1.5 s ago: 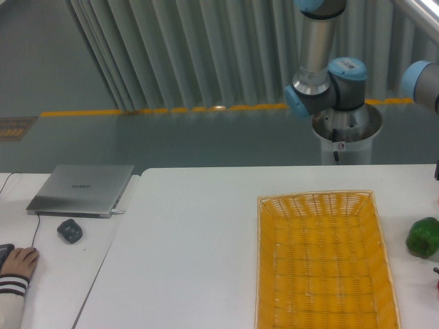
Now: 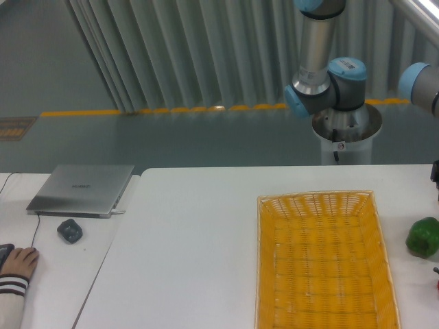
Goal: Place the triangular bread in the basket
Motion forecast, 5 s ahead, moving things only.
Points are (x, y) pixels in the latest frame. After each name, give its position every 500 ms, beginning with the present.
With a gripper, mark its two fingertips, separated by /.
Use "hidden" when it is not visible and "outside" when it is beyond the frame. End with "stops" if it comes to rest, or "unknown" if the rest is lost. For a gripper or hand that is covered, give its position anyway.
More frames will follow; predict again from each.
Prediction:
triangular bread: hidden hidden hidden hidden hidden hidden hidden (438, 178) (419, 182) (369, 209) (345, 242)
gripper: outside outside outside outside outside outside outside outside (425, 175)/(425, 175) (366, 207)/(366, 207) (342, 219)/(340, 217)

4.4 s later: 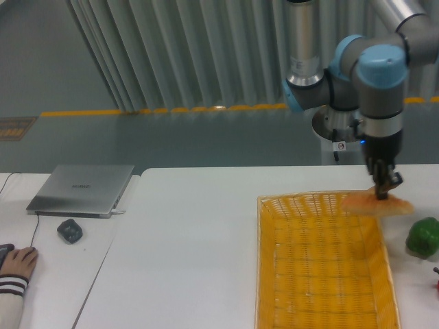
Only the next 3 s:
triangular bread: (377, 204) (347, 232) (338, 266) (336, 266) (333, 265) stops
gripper: (378, 199)/(378, 199) (346, 219)/(346, 219) (350, 222)/(328, 202) (414, 228)/(380, 210) outside outside outside

